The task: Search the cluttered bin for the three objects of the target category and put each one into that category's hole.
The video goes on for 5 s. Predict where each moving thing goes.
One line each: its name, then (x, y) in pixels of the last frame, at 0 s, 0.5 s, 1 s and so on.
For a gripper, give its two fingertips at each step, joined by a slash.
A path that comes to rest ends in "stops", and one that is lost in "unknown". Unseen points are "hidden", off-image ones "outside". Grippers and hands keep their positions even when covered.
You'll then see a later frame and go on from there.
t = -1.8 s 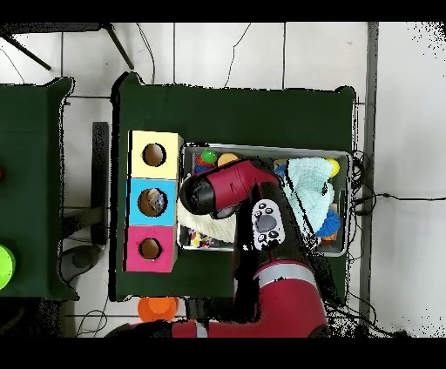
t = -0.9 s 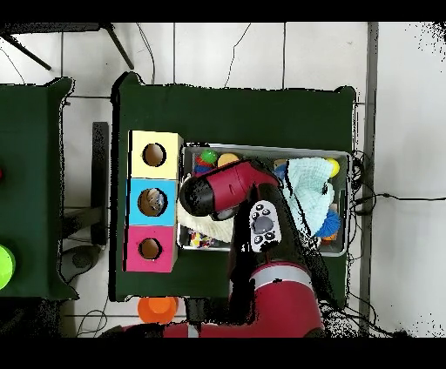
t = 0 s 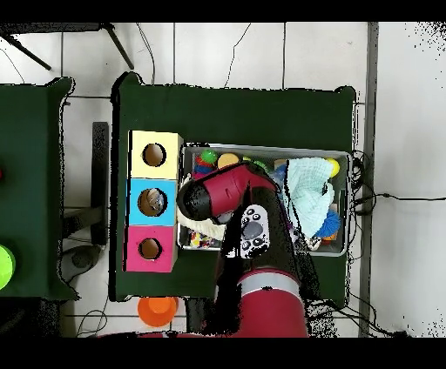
gripper: (236, 200)/(246, 193) (237, 202)/(247, 195) (238, 201)/(248, 194) (239, 197)/(249, 190) (241, 196)/(251, 190) (242, 195)/(251, 189) (241, 195)/(250, 188) (240, 193)/(249, 186) (246, 193)/(255, 187) (249, 193)/(249, 193) (244, 193)/(244, 193)

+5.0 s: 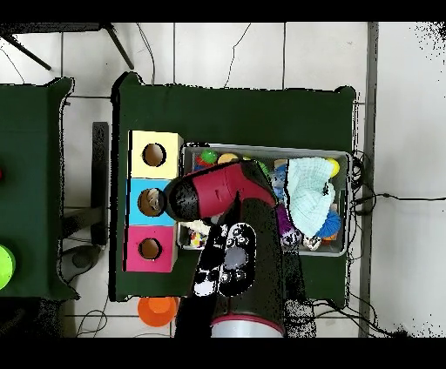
gripper: (244, 194)/(244, 194) (243, 196)/(243, 196) (242, 204)/(242, 204) (242, 210)/(246, 208) (244, 218)/(256, 213) (242, 218)/(254, 212) (245, 217)/(250, 215) (245, 217)/(250, 215) (243, 216)/(248, 214) (240, 221)/(246, 219) (238, 220)/(243, 218)

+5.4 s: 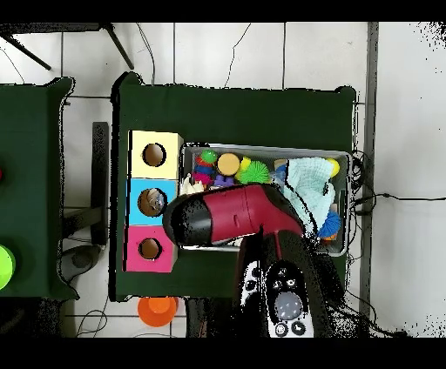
crumpled blue-white paper ball: hidden hidden hidden (176, 181) (166, 185) (159, 189) (155, 191) (152, 191) hidden hidden hidden
gripper: (226, 209)/(231, 207) (214, 200)/(220, 198) (196, 192)/(202, 190) (180, 181)/(186, 179) (169, 184)/(175, 182) (161, 189)/(167, 187) (154, 189)/(160, 187) (151, 189)/(156, 187) (150, 190)/(155, 188) (153, 201)/(158, 199) (159, 204)/(164, 202)

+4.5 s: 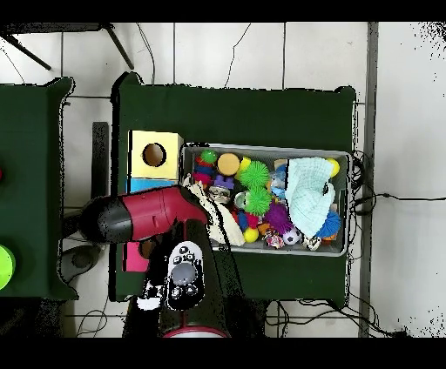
gripper: (153, 201)/(158, 199) (159, 204)/(164, 202) (161, 204)/(166, 202) (161, 204)/(166, 202) (157, 203)/(170, 198) (157, 203)/(170, 198) (158, 202)/(171, 197) (159, 201)/(171, 196) (160, 201)/(172, 196) (163, 200)/(174, 194) (163, 199)/(174, 193)

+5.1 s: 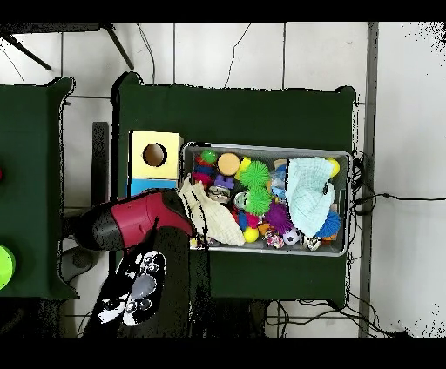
crumpled blue-white paper ball: hidden hidden hidden hidden (155, 197) (160, 194) (164, 186) (164, 166) (164, 180) (156, 194) hidden
gripper: (163, 199)/(174, 193) (164, 198)/(175, 192) (164, 197)/(175, 190) (164, 197)/(175, 191) (164, 199)/(176, 192) (173, 196)/(186, 191) (176, 190)/(189, 185) (170, 165)/(184, 161) (172, 179)/(186, 175) (161, 193)/(174, 189) (147, 197)/(160, 192)

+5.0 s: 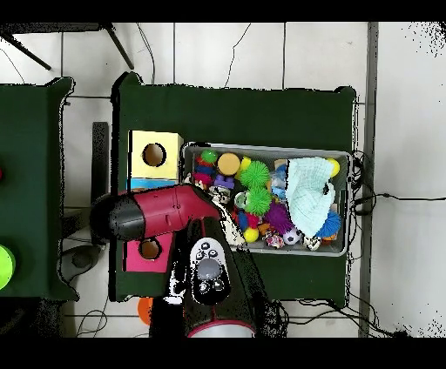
gripper: (147, 198)/(160, 193) (150, 199)/(163, 194) (151, 200)/(164, 195) (150, 204)/(163, 198) (142, 210)/(155, 204) (143, 218)/(155, 211) (153, 212)/(165, 205) (165, 209)/(172, 205) (170, 207)/(174, 205) (164, 195)/(168, 193) (152, 173)/(156, 171)

